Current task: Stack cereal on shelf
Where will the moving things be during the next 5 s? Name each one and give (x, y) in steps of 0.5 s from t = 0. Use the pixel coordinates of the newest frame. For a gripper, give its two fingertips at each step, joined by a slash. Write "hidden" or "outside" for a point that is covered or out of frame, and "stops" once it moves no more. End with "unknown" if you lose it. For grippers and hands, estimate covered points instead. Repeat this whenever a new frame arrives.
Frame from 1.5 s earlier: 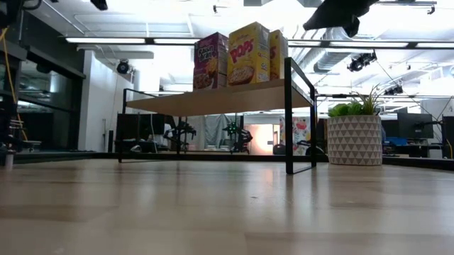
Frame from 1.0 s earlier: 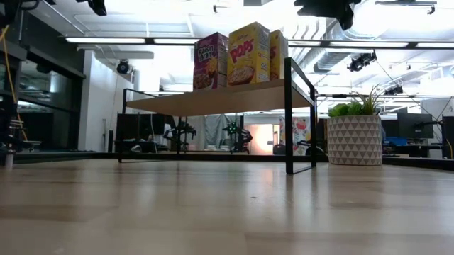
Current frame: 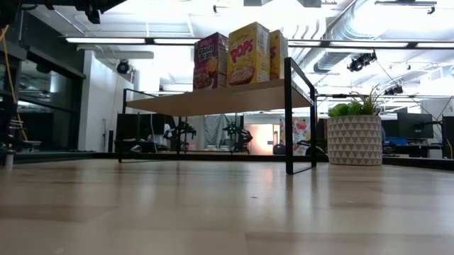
robot's left gripper: outside (140, 1)/(140, 1) (140, 1)/(140, 1) (140, 3)/(140, 2) (140, 3)/(140, 3) (140, 2)/(140, 2) outside outside outside outside outside

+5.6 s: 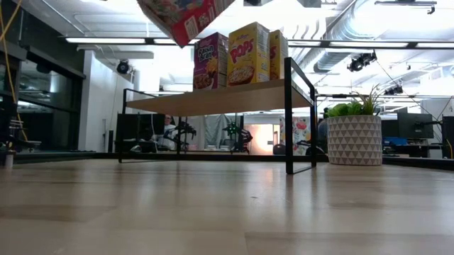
red Froot Loops cereal box: (186, 8) (175, 18) (169, 14) (167, 13) (147, 9) (133, 6) (160, 21) (181, 51) (183, 63) (183, 70) (181, 74)
robot's left gripper: outside outside (164, 15)/outside (170, 22)/outside (156, 5)/outside outside (157, 17)/(161, 11) (179, 59)/(183, 54) (183, 78)/(189, 75) (181, 82)/(189, 80) (178, 88)/(188, 86)
robot's right gripper: outside/(211, 2) outside/(199, 13) outside/(192, 10) outside/(188, 4) outside outside outside stops

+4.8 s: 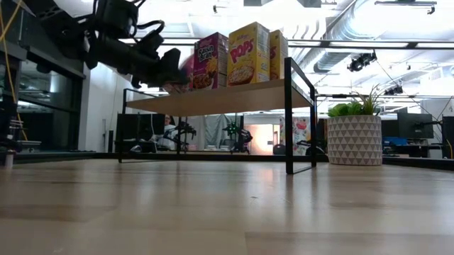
red Froot Loops cereal box: (183, 74) (178, 74) (174, 74) (171, 74) (171, 73) (172, 73) (172, 73) (173, 74) (177, 76) stops
robot's left gripper: (179, 84)/(188, 81) (177, 90)/(188, 88) (168, 86)/(180, 84) (165, 80)/(177, 78) (162, 56)/(173, 51) (148, 28)/(153, 21) (161, 57)/(161, 57) (160, 75)/(160, 75) (161, 88)/(161, 88) (163, 90)/(163, 90) (166, 89)/(166, 89)

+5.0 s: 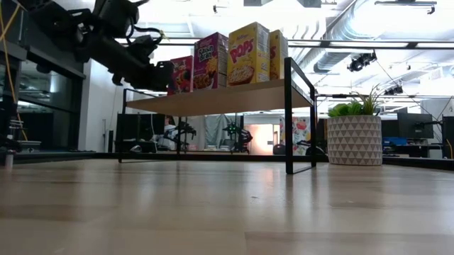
robot's left gripper: (166, 89)/(166, 89) (156, 44)/(156, 44) (143, 16)/(143, 16) (134, 3)/(134, 3) outside outside outside (142, 4)/(142, 4) stops
robot's right gripper: outside outside outside (350, 17)/(353, 32) outside (296, 16)/(300, 22) (293, 29)/(293, 29) (279, 45)/(279, 45) (280, 45)/(280, 45) (280, 45)/(280, 45) (283, 12)/(283, 12)

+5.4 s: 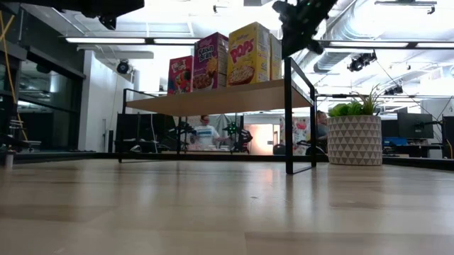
robot's left gripper: (145, 3)/(145, 3) (145, 3)/(145, 3) (145, 3)/(145, 3) (145, 3)/(145, 3) (144, 4)/(144, 4) (144, 5)/(144, 5) (145, 5)/(145, 5) (154, 9)/(154, 8) (148, 18)/(142, 5) (115, 27)/outside (55, 18)/outside
robot's right gripper: (277, 60)/(277, 60) (261, 73)/(261, 73) (258, 69)/(258, 69) (255, 64)/(255, 64) (262, 56)/(262, 56) (296, 32)/(296, 32) outside outside (289, 3)/(287, 15) (288, 9)/(287, 22) (288, 15)/(287, 27)

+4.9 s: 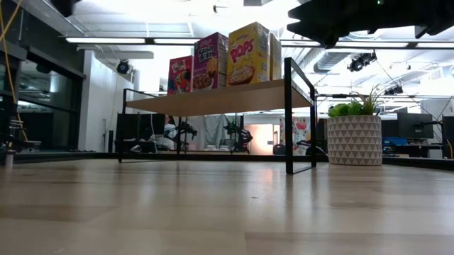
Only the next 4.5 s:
red Froot Loops cereal box: hidden hidden hidden hidden hidden hidden hidden (132, 25) (148, 48) (156, 69)
robot's left gripper: (72, 15)/outside outside outside outside outside outside outside (129, 2)/outside (161, 38)/(156, 40) (165, 63)/(158, 65)
robot's right gripper: (288, 15)/(287, 27) (288, 16)/(287, 28) (288, 21)/(287, 34) (290, 36)/(289, 48) (290, 37)/(289, 49) (290, 37)/(289, 49) (290, 37)/(289, 49) (290, 38)/(289, 50) (291, 45)/(291, 58) (291, 46)/(291, 59)

